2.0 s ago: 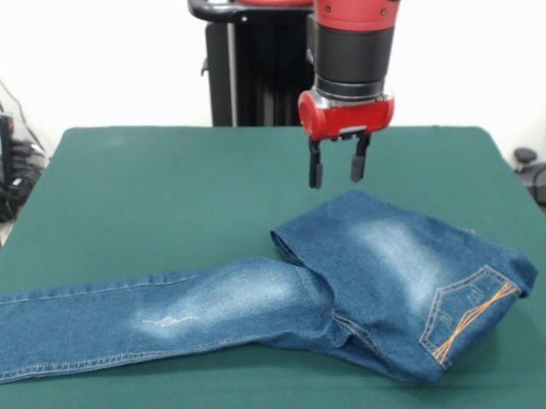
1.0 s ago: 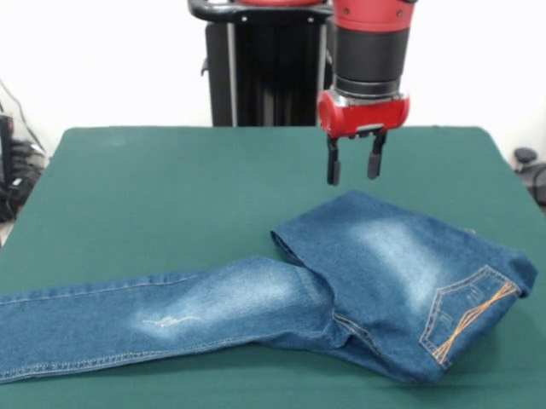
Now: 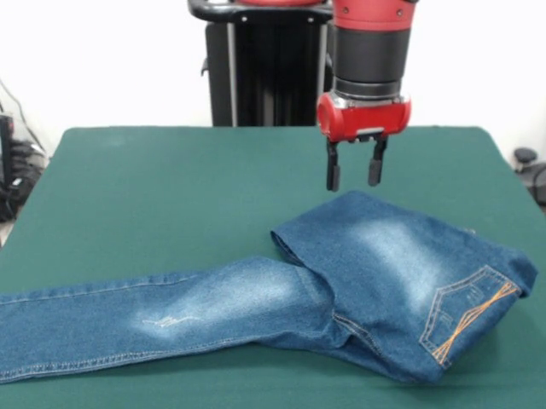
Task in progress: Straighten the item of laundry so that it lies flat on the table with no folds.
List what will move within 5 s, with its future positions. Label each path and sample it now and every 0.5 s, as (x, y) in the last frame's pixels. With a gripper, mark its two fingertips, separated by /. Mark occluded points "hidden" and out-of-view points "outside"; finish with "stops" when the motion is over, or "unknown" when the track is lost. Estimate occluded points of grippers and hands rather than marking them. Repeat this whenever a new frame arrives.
gripper: (371, 185)/(341, 188) (370, 187)/(340, 190) (371, 187)/(341, 190) (376, 187)/(345, 190) (377, 187)/(347, 191) (372, 203)/(343, 207) (370, 209)/(342, 213) (382, 206)/(355, 210) (397, 199)/(369, 204) (396, 197)/(368, 202) (393, 197)/(365, 201)

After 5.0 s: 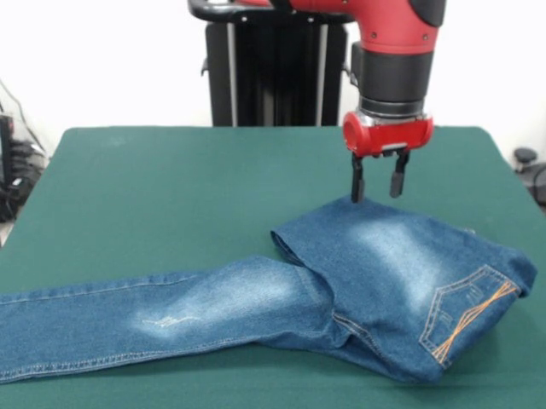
gripper: (393, 197)/(365, 201) (392, 196)/(364, 200) (391, 197)/(364, 201) (389, 199)/(362, 204) (387, 201)/(360, 206) (385, 203)/(359, 208) (373, 205)/(372, 205) stops

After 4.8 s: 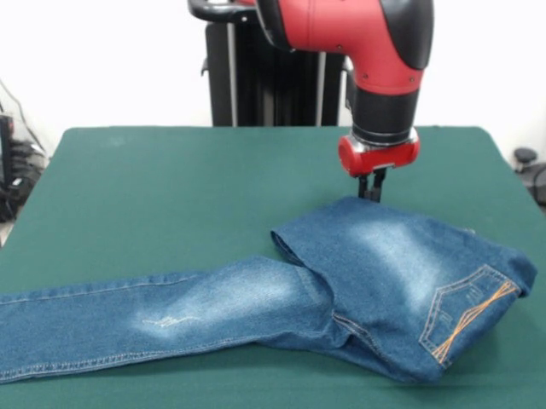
gripper: (370, 208)/(370, 208) (386, 204)/(362, 209) (388, 204)/(363, 210) (389, 204)/(364, 209) (393, 191)/(368, 196) (392, 175)/(367, 179) (388, 174)/(362, 178) (379, 181)/(353, 185) (362, 191)/(335, 194) (362, 199)/(333, 202) (355, 207)/(326, 206)

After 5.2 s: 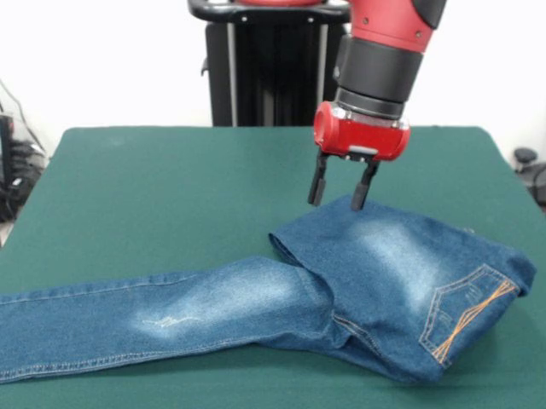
gripper: (353, 209)/(322, 205) (347, 210)/(315, 205) (340, 209)/(309, 204) (340, 206)/(310, 201) (343, 205)/(313, 200) (341, 200)/(312, 196) (343, 193)/(314, 189) (346, 185)/(316, 180) (356, 184)/(327, 180) (370, 185)/(341, 184) (376, 192)/(348, 191)

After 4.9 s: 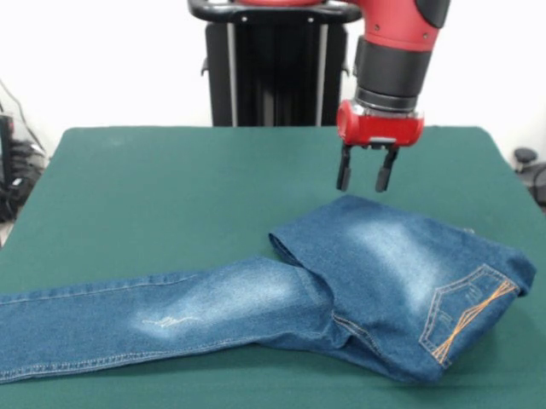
gripper: (377, 190)/(349, 189) (372, 198)/(343, 196) (364, 201)/(336, 200) (360, 204)/(332, 202) (376, 201)/(348, 200) (393, 194)/(365, 193) (371, 198)/(343, 197) (360, 205)/(333, 204) (355, 211)/(329, 209) (352, 217)/(326, 214) (351, 215)/(325, 212)

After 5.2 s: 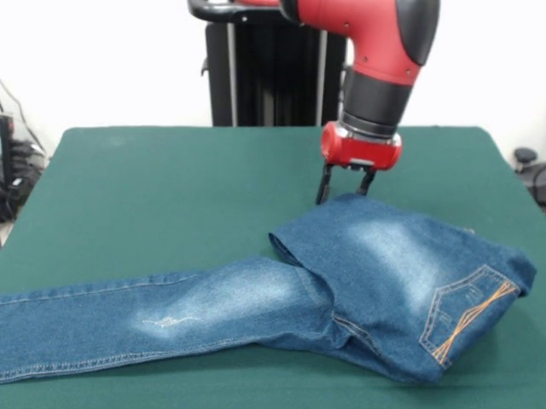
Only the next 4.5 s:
blue jeans: (296, 298) (295, 297) (291, 294) (289, 293) (293, 286) (298, 277) (300, 280) (299, 280) (303, 275) (303, 275)
gripper: (351, 210)/(325, 207) (345, 202)/(319, 197) (311, 198)/(311, 198) (296, 196)/(296, 196) (303, 189)/(303, 189) (332, 150)/(332, 150) (339, 146)/(339, 146) (322, 152)/(322, 152) (329, 135)/(329, 135) (338, 130)/(338, 130)

